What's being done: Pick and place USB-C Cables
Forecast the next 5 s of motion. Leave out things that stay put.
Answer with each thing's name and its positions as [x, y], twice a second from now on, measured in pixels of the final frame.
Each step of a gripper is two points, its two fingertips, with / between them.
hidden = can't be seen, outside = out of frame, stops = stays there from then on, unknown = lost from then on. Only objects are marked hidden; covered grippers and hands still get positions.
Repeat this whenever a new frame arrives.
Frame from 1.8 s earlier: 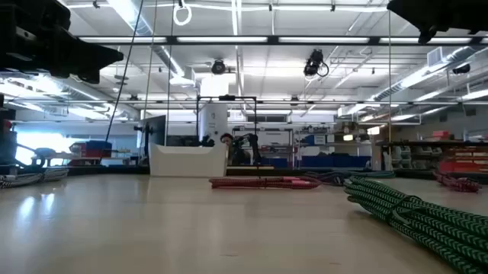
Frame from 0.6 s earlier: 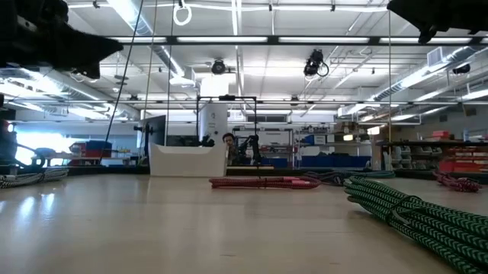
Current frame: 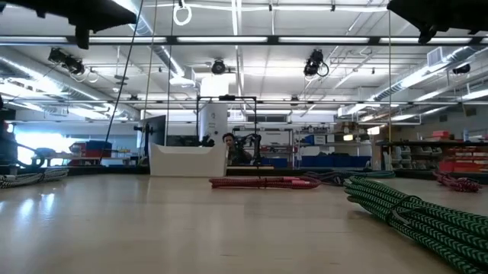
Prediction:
black-and-white braided cable: [32, 177] [32, 177] [32, 177] [43, 175] [54, 172] [65, 169] [197, 76] [203, 105] [191, 139] hidden hidden
robot's left gripper: [139, 22]/[140, 21] [91, 100]/[93, 100] [59, 117]/[80, 117] [32, 143]/[66, 148] [29, 179]/[57, 182] [101, 165]/[102, 165] [228, 46]/[228, 45] [215, 114]/[215, 114] [203, 152]/[202, 152] [205, 158]/[204, 159] [201, 128]/[201, 131]

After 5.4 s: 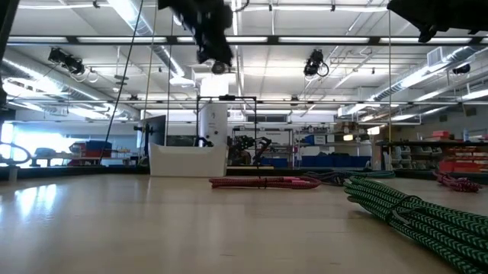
red braided cable: [265, 183] [265, 183] [265, 183] [265, 183] [261, 182] [256, 182] [258, 182] [235, 126] [201, 102] [180, 141] [183, 149]
robot's left gripper: [232, 62]/[234, 56] [284, 53]/[286, 45] [252, 123]/[249, 120] [289, 168]/[292, 169] [280, 185]/[281, 186] [284, 154]/[284, 150] [268, 192]/[266, 194] [268, 100]/[268, 100] [197, 111]/[197, 111] [192, 150]/[192, 151] [202, 163]/[201, 164]

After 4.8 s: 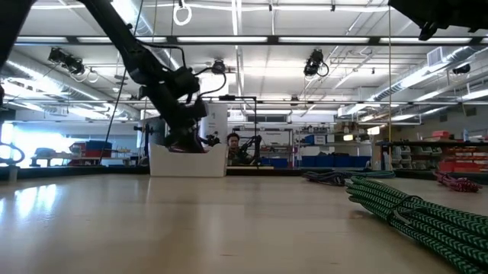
dark blue braided cable: hidden hidden hidden hidden hidden hidden hidden hidden [190, 103] [200, 79] [204, 73]
robot's left gripper: [204, 155]/[204, 156] [200, 167]/[198, 170] [205, 121]/[207, 126] [196, 50]/[195, 40] [35, 40]/[45, 23] outside outside outside [177, 123]/[177, 123] [205, 72]/[205, 72] [208, 71]/[208, 71]

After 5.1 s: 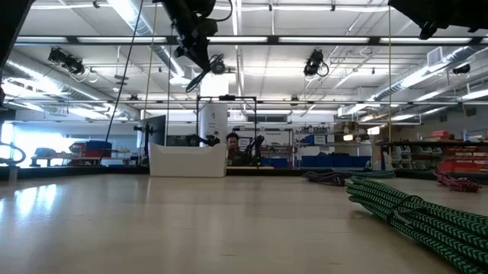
dark blue braided cable: [204, 73] [194, 88] [192, 112] [195, 136] [192, 151] hidden hidden hidden hidden hidden hidden
robot's left gripper: [208, 71]/[208, 71] [198, 79]/[198, 79] [195, 122]/[195, 122] [199, 135]/[199, 135] [192, 163]/[191, 163] [200, 139]/[198, 140] [246, 70]/[248, 64] [260, 55]/[268, 47] [334, 29]/outside [361, 116]/[413, 85] [323, 205]/[396, 177]
robot's right gripper: [390, 1]/[390, 2] [375, 21]/[375, 22] [344, 44]/[344, 45] [330, 38]/[331, 39] [328, 31]/[328, 32] [326, 23]/[326, 24] [326, 5]/[326, 6] [375, 18]/[375, 18] [380, 25]/[380, 26] [381, 26]/[381, 27] [385, 26]/[385, 27]

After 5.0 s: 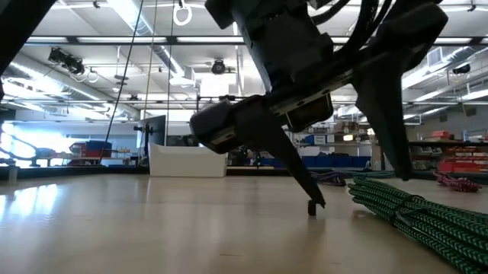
green braided cable: [426, 221] [379, 231] [213, 65] [206, 82] [202, 119] [199, 144] [197, 148] hidden hidden hidden hidden
robot's left gripper: [323, 205]/[396, 177] [316, 220]/[331, 216] [255, 87]/[259, 86] [223, 83]/[223, 83] [215, 121]/[215, 121] [215, 142]/[215, 142] [203, 157]/[202, 157] [204, 159]/[203, 160] [203, 129]/[205, 129] [280, 50]/[283, 44] [340, 109]/[352, 99]
robot's right gripper: [385, 26]/[385, 27] [385, 24]/[385, 25] [382, 21]/[382, 22] [380, 22]/[380, 23] [366, 22]/[367, 23] [357, 15]/[357, 16] [356, 15]/[357, 16] [356, 15]/[357, 16] [356, 13]/[357, 14] [368, 22]/[368, 23] [400, 46]/[400, 47]

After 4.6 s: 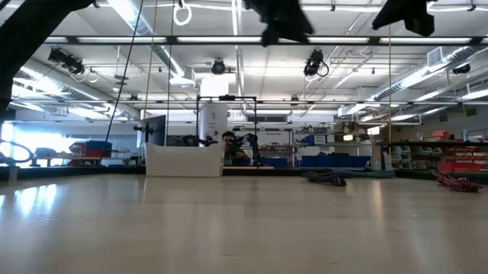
dark purple braided cable: [326, 178] [326, 178] [322, 178] [302, 160] [252, 88] [191, 98] [180, 140] [178, 150] hidden hidden hidden
robot's left gripper: [307, 42]/[310, 35] [332, 129]/[348, 118] [307, 175]/[329, 171] [315, 181]/[316, 181] [254, 77]/[254, 77] [188, 104]/[188, 104] [190, 143]/[190, 144] [190, 156]/[189, 158] [194, 123]/[194, 129] [197, 46]/[203, 41] [211, 33]/[214, 27]
robot's right gripper: [375, 28]/[375, 29] [399, 45]/[399, 46] [397, 44]/[397, 45] [396, 44]/[396, 44] [392, 29]/[392, 30] outside outside outside outside [411, 94]/[413, 95] [433, 161]/[458, 161]

